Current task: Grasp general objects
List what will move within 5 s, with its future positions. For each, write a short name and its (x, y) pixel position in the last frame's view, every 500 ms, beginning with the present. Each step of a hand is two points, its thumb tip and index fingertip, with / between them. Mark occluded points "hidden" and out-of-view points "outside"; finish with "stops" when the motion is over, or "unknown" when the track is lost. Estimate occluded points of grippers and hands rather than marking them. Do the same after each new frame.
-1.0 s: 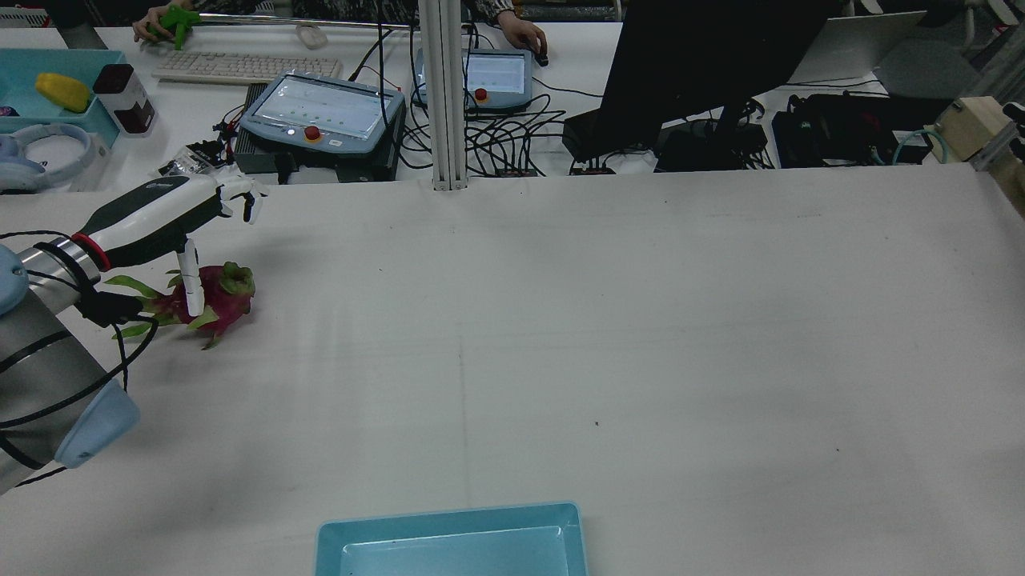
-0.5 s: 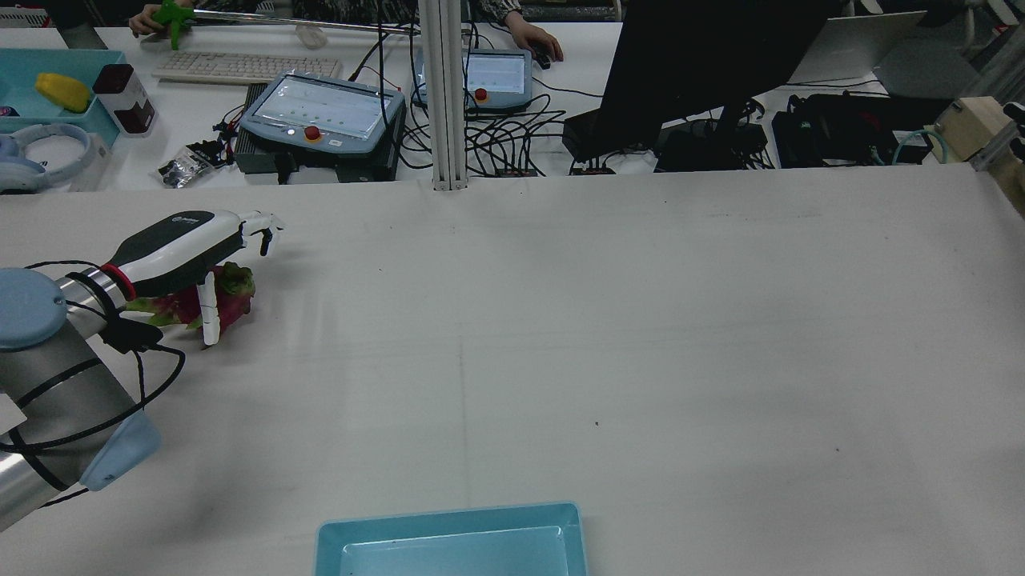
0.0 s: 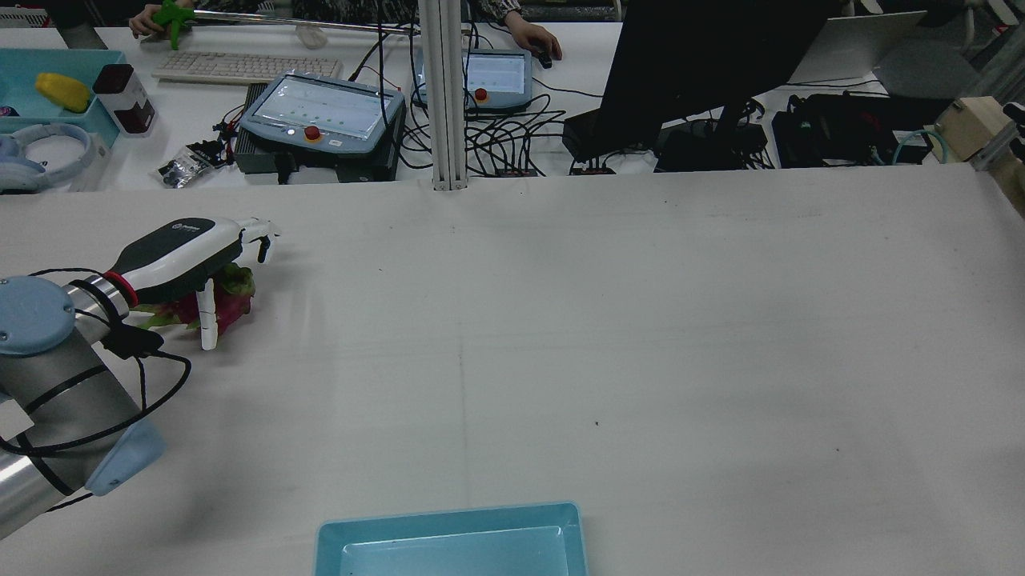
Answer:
pink dragon fruit: (203, 301) (203, 301) (203, 301) (202, 301) (198, 302) (210, 298) (242, 295) (289, 299) (337, 313) (412, 354) (487, 395)
white five-fingered robot hand: (210, 349)/(261, 262) (208, 356)/(260, 272) (213, 361)/(262, 277) (206, 356)/(258, 273) (187, 359)/(259, 276) (198, 355)/(267, 269) (225, 352)/(291, 264) (256, 356)/(324, 264) (283, 370)/(363, 274) (345, 410)/(440, 316) (407, 450)/(517, 357)

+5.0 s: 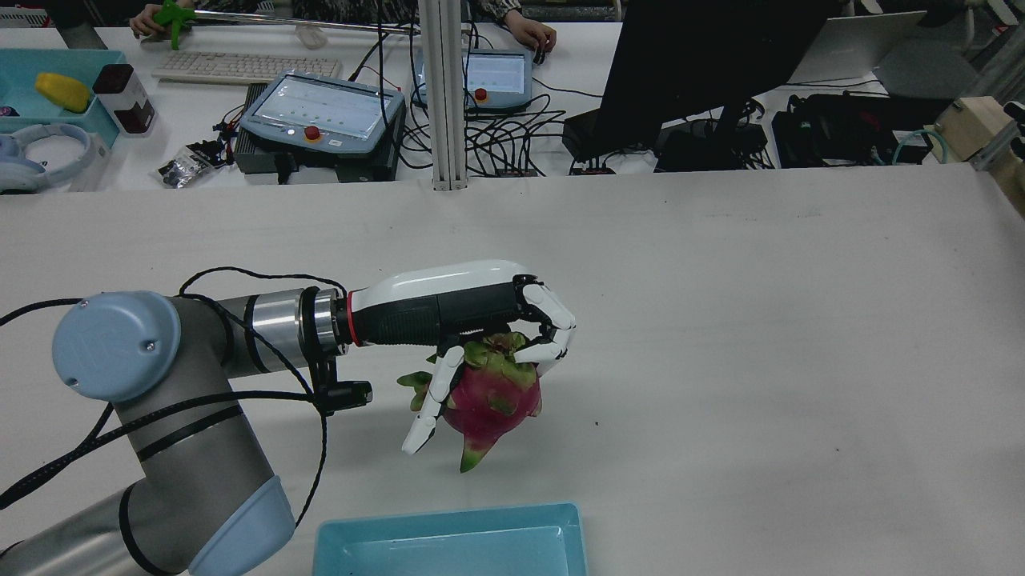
pink dragon fruit: (487, 395) (495, 508) (495, 571) hidden hidden hidden (495, 563) stops
white five-fingered robot hand: (407, 450)/(517, 357) (416, 540)/(524, 483) (423, 574)/(522, 565) (426, 574)/(521, 574) (413, 574)/(509, 574) (406, 574)/(505, 574) (387, 549)/(484, 537) (315, 407)/(391, 334) (210, 266)/(258, 194) (124, 249)/(144, 168) (43, 275)/(46, 190)

